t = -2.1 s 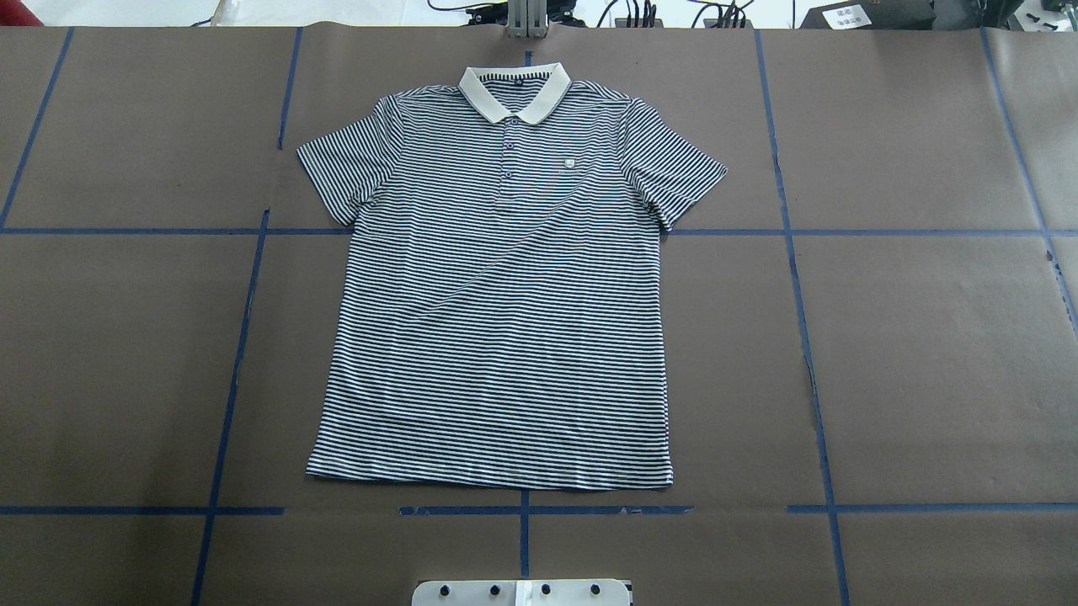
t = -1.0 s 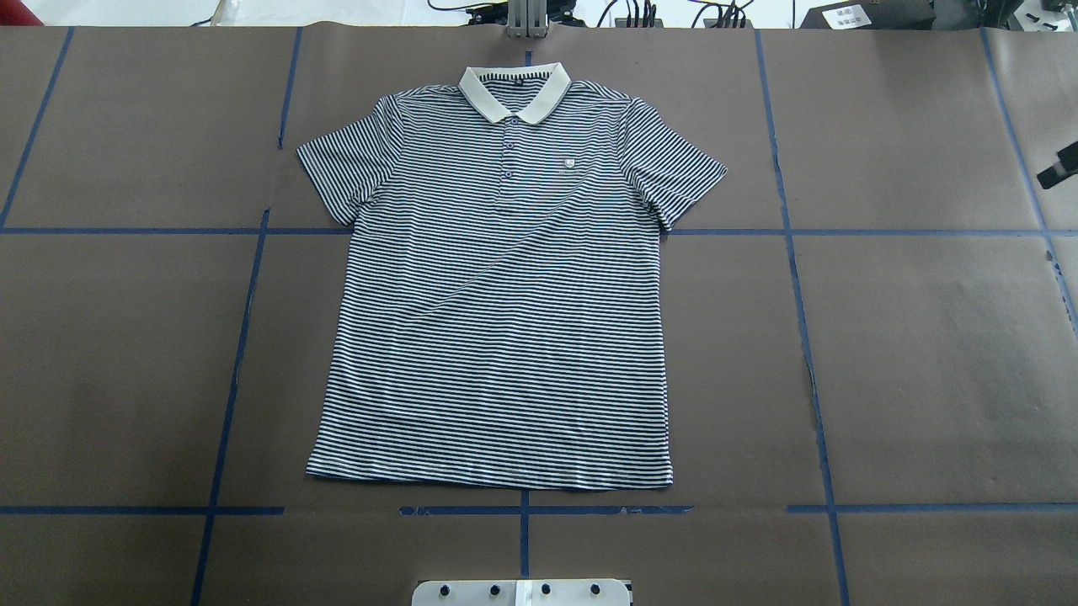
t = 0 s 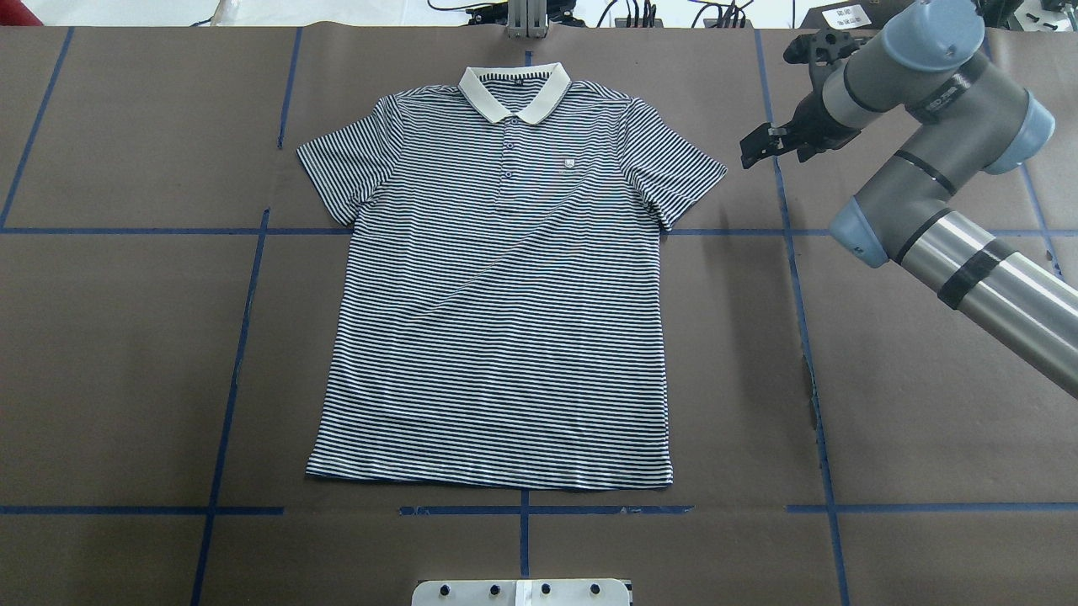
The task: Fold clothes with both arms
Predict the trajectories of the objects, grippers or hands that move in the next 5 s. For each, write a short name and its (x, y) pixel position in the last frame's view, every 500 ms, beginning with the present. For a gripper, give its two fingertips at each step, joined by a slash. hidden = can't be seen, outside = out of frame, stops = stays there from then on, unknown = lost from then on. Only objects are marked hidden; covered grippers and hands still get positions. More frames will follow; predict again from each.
robot's right gripper: (745, 161)/(796, 155) (709, 158)/(759, 152) (692, 175)/(741, 169) (691, 182)/(737, 177) (692, 177)/(728, 174) (694, 170)/(721, 167) (701, 169)/(713, 168) (698, 170)/(730, 166) (704, 171)/(731, 167) (715, 168)/(716, 168) (695, 150)/(696, 150)

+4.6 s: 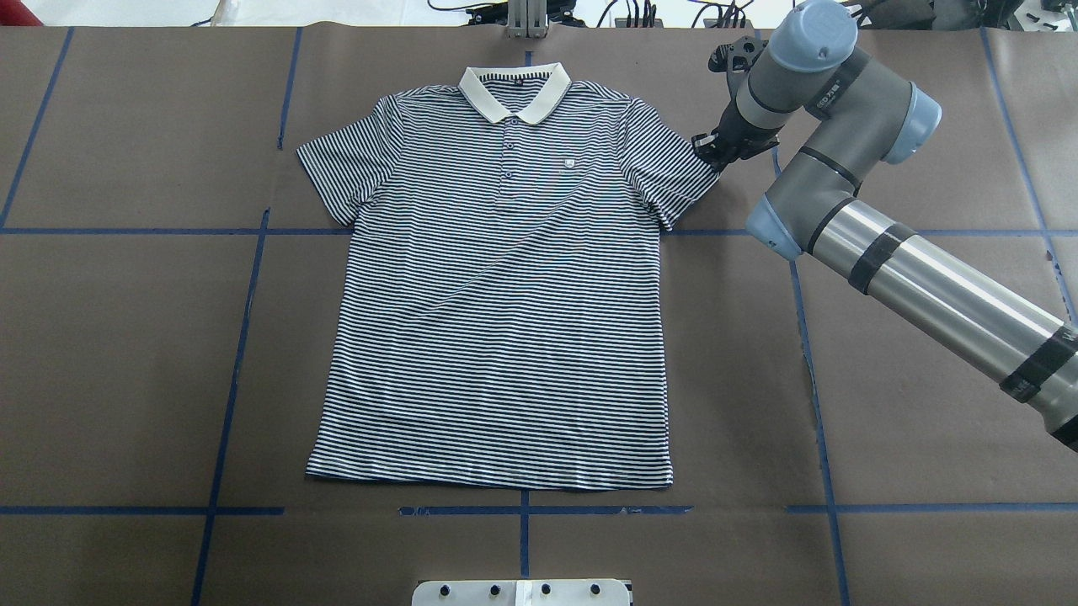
robot's left gripper: outside outside outside outside outside outside (110, 115)/(173, 119) (232, 131)/(291, 122) (268, 150)/(322, 143) (279, 156)/(331, 150) (290, 154)/(331, 149)
robot's right gripper: (714, 167)/(714, 167) (690, 148)/(690, 148) (649, 150)/(649, 150) (587, 126)/(587, 126) (564, 124)/(573, 123) (546, 130)/(596, 125) (619, 163)/(682, 156) (696, 189)/(760, 170) (716, 199)/(779, 181) stops

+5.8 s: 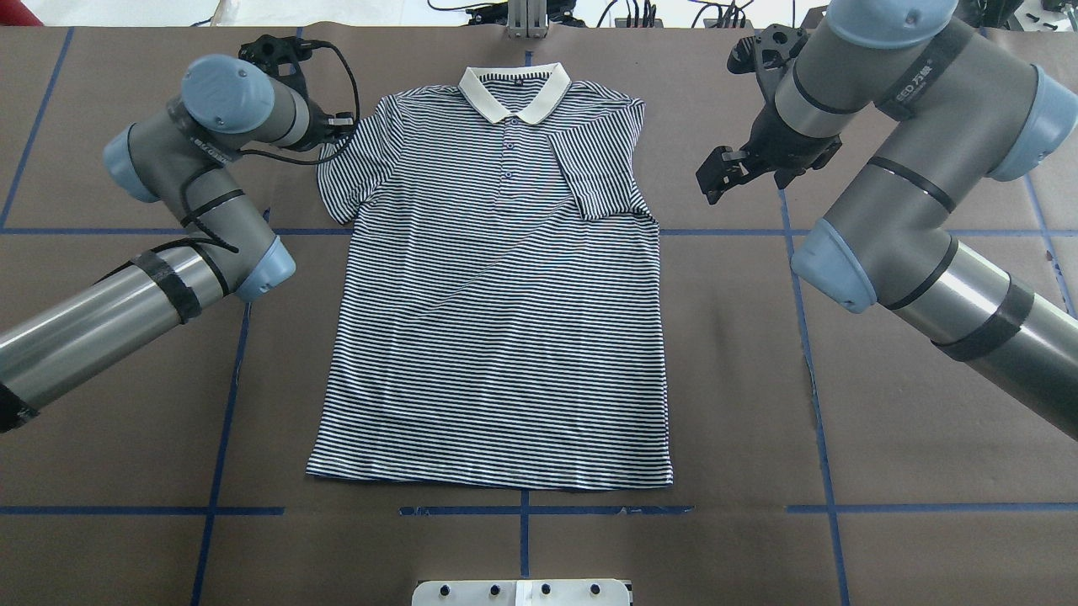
robot's left gripper: (331, 139)/(332, 139) (418, 147)/(419, 146) (445, 172)/(460, 164) (437, 179)/(485, 156) (378, 219)/(439, 201) (321, 243)/(388, 230) (319, 248)/(387, 236) (323, 253)/(390, 242) (325, 256)/(392, 244) (334, 268)/(401, 258) (291, 331)/(357, 315)
robot's right gripper: (711, 198)/(774, 184) (713, 199)/(776, 185) (713, 200)/(776, 186) (709, 203)/(773, 192) (666, 295)/(733, 299) (629, 426)/(695, 439) (633, 459)/(698, 470) (634, 464)/(695, 475) (641, 468)/(674, 474) (655, 474)/(657, 475) (651, 461)/(653, 461)

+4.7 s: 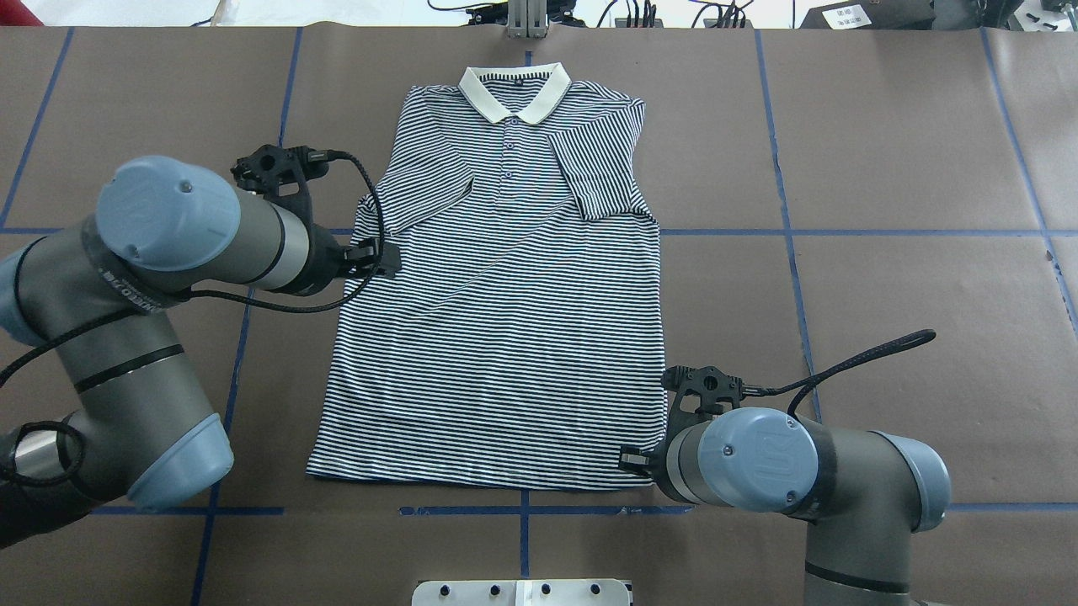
striped polo shirt: (502, 291) (502, 291) (502, 291) (502, 291) (502, 291) (502, 291) (506, 294) (511, 337) (517, 379) (512, 323) (507, 276)
robot's left gripper: (323, 281)/(390, 270) (287, 396)/(352, 373) (296, 473)/(359, 444) (292, 483)/(349, 457) (304, 479)/(342, 462) (330, 469)/(332, 468) (339, 475)/(340, 475) (356, 566)/(358, 565) (346, 574)/(348, 573) (333, 440)/(335, 439) (344, 299)/(345, 298)
robot's right gripper: (653, 470)/(654, 470) (650, 455)/(651, 455) (647, 451)/(648, 452) (646, 450)/(647, 450) (647, 449)/(648, 449) (650, 447)/(652, 448) (673, 449)/(675, 449) (703, 510)/(704, 510) (726, 518)/(727, 518) (701, 340)/(702, 340) (657, 213)/(658, 213)

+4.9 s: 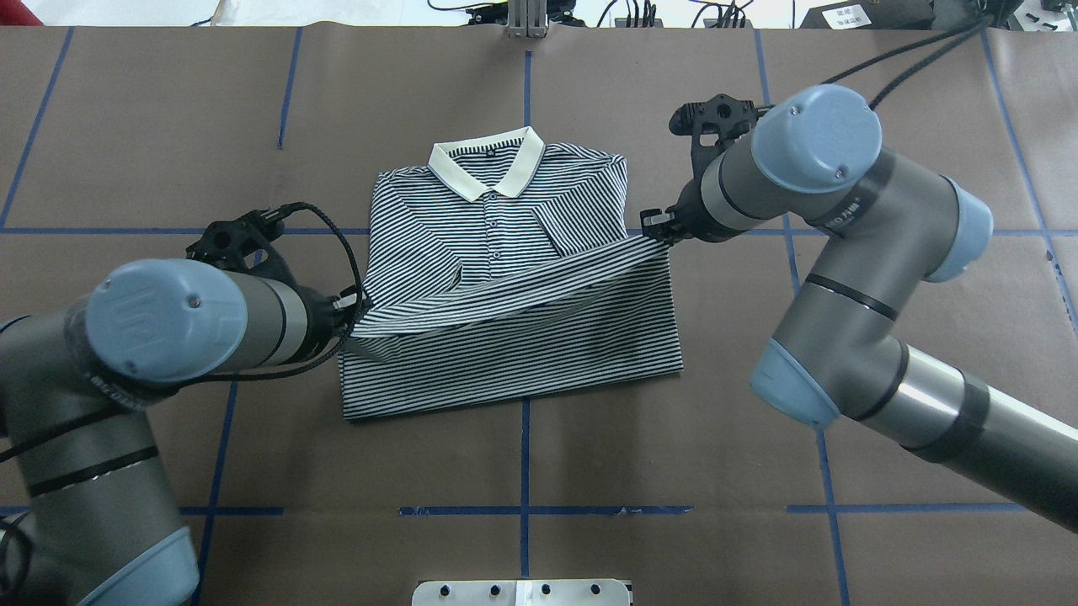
striped polo shirt: (509, 279) (503, 265) (502, 249) stops
robot's left gripper: (343, 325)/(344, 324) (332, 225)/(334, 224) (342, 193)/(343, 193) (343, 188)/(344, 188) (355, 181)/(357, 180) (332, 164)/(357, 146) (309, 144)/(362, 106) (308, 141)/(362, 99) (308, 141)/(364, 98) (302, 146)/(358, 104) (308, 155)/(363, 114)
robot's right gripper: (666, 235)/(667, 234) (635, 163)/(636, 163) (634, 126)/(635, 126) (641, 109)/(642, 108) (632, 117)/(634, 117) (614, 144)/(649, 142) (620, 214)/(676, 216) (628, 264)/(684, 271) (627, 282)/(677, 286) (639, 285)/(662, 287) (659, 288)/(659, 288)

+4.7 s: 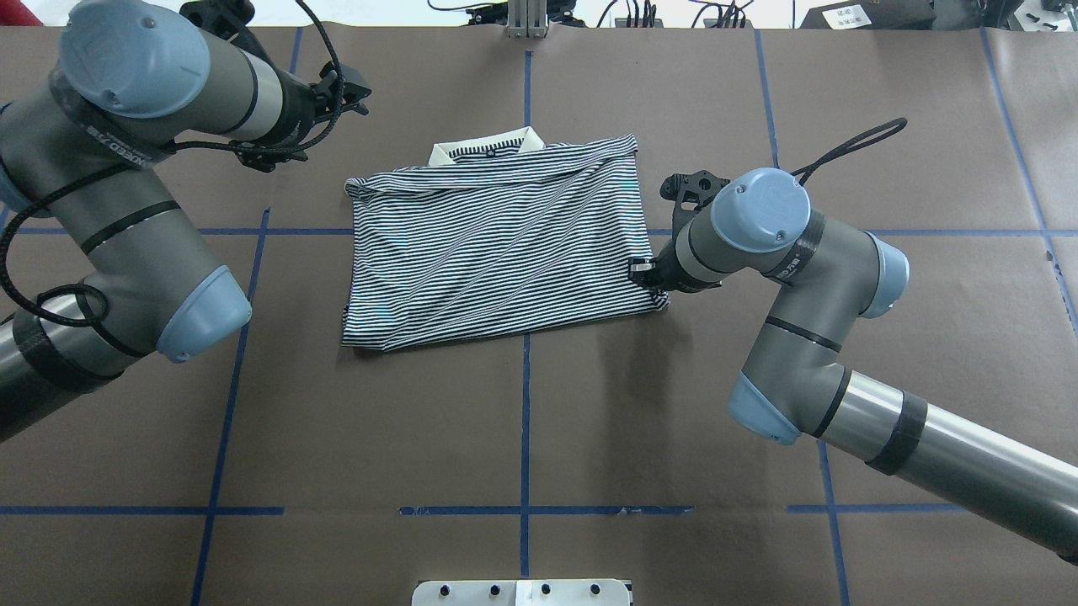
striped polo shirt: (504, 244) (504, 246) (552, 286) (628, 369) (650, 398) (650, 399) (650, 399) (650, 399) (650, 399) (646, 396) (610, 372)
robot's left gripper: (304, 151)/(360, 109) (309, 155)/(365, 114) (311, 160)/(367, 120) (321, 168)/(377, 129) (365, 230)/(421, 191) (420, 382)/(473, 339) (431, 447)/(481, 404) (433, 444)/(479, 403) (436, 441)/(479, 403) (455, 425)/(468, 413) (447, 374)/(449, 373)
robot's right gripper: (652, 287)/(655, 287) (668, 299)/(668, 299) (709, 361)/(709, 361) (798, 501)/(799, 501) (779, 523)/(812, 522) (745, 421)/(814, 430) (745, 392)/(814, 403) stops

